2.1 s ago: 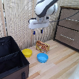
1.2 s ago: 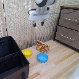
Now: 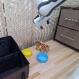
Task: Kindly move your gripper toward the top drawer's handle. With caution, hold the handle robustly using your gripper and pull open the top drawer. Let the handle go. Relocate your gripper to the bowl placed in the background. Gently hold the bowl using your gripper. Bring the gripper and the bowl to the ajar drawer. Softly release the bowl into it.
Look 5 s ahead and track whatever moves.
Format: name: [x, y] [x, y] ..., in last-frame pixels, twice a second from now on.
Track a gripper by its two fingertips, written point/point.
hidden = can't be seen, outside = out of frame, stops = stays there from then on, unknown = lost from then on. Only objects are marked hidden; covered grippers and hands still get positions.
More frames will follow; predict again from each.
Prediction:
gripper: [48, 24]/[42, 28] [49, 24]/[44, 30] [49, 20]/[44, 26] [51, 18]/[48, 25] [57, 17]/[54, 25] [60, 17]/[57, 24] [63, 17]/[60, 25] [68, 17]/[65, 25] [73, 17]/[70, 24] [74, 19]/[72, 25] [73, 20]/[73, 21]

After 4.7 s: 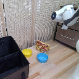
brown fabric drawer: [72, 19] [71, 20] [69, 21] [67, 23] [66, 24] stops
gripper: [74, 19]/[72, 23] [72, 20]/[72, 21] [68, 21]/[68, 22] [63, 23]/[62, 25] [59, 25]/[59, 26] [56, 25]/[55, 30] [49, 25]/[47, 32] [43, 26]/[40, 33] [40, 30]/[36, 36] [39, 34]/[34, 39] [37, 37]/[31, 41]

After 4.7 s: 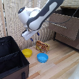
yellow bowl: [27, 53] [27, 53] [27, 53] [27, 53] [27, 53] [27, 53] [26, 50] [27, 42] [29, 33] [33, 22] [39, 12]
red and yellow popcorn box: [43, 47] [43, 47] [43, 47] [43, 47] [45, 47] [47, 48] stops
gripper: [38, 35]/[33, 40] [36, 38]/[30, 41] [35, 40]/[29, 42] [34, 47]/[28, 49] [35, 51]/[28, 53] [33, 52]/[30, 53] [31, 49]/[31, 50] [32, 42]/[31, 42] [34, 32]/[34, 32] [38, 22]/[38, 22] [45, 12]/[44, 13]

